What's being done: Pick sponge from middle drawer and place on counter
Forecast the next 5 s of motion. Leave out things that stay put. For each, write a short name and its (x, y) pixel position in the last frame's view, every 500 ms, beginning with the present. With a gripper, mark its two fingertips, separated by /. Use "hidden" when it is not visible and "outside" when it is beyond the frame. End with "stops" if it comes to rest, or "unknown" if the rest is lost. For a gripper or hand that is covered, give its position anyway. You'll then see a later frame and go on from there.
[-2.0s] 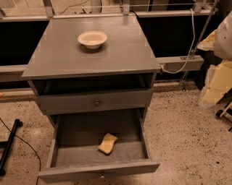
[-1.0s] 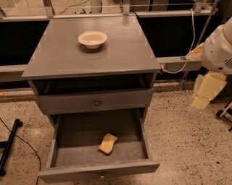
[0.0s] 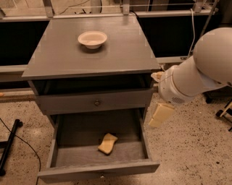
robot gripper with yellow fingers: (152, 76)/(150, 127) (149, 80)/(149, 129) (142, 93)/(146, 137) (138, 103)/(146, 145) (136, 105)/(144, 147) (132, 106)/(142, 145) (125, 109)/(143, 144) (121, 111)/(141, 144) (116, 114)/(140, 143) (112, 117)/(138, 143) (107, 122)/(138, 143)

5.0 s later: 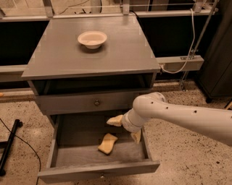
robot gripper with yellow fingers: (107, 122)/(138, 143) (106, 123)/(137, 142) (105, 126)/(136, 143) (103, 129)/(133, 144) (102, 132)/(130, 145) (102, 134)/(125, 146) (104, 138)/(118, 147) (104, 139)/(117, 148) (106, 140)/(117, 147) (110, 141)/(116, 146) (113, 141)/(115, 144)

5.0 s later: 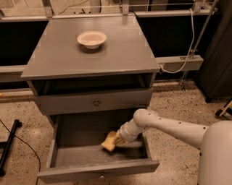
yellow sponge: (111, 141) (117, 133) (124, 126) (138, 119) (162, 114) (179, 110) (183, 108) (177, 101) (163, 96) (165, 94) (166, 91)
robot gripper with yellow fingers: (113, 141)/(115, 144) (120, 133)/(122, 137) (128, 126)/(129, 130) (142, 120)/(144, 124) (167, 116)/(169, 120) (186, 112)/(188, 116) (190, 109)/(192, 113) (182, 102)/(184, 106) (168, 96)/(170, 100) (169, 94)/(171, 98) (170, 91)/(173, 95)

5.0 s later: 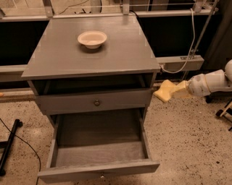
yellow sponge: (166, 91) (171, 88) (179, 82) (186, 72) (184, 66) (178, 62) (166, 61) (158, 61) (151, 59) (146, 56) (143, 52)
robot gripper with yellow fingers: (170, 91)/(173, 95) (176, 88)/(178, 92) (184, 83)/(186, 87) (192, 74)/(194, 78) (190, 69)/(192, 73) (184, 64)/(186, 69) (173, 63)/(174, 68) (163, 63)/(165, 67) (156, 61)/(157, 65) (150, 58)/(152, 62) (147, 54)/(149, 59)

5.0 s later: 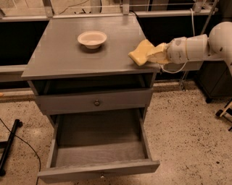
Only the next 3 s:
yellow sponge: (143, 52) (141, 52) (139, 57) stops
robot gripper with yellow fingers: (147, 54)/(149, 59) (144, 51)/(148, 59) (139, 46)/(149, 64) (139, 36)/(149, 64) (139, 36)/(150, 64) (140, 38)/(152, 64) (144, 37)/(160, 64)

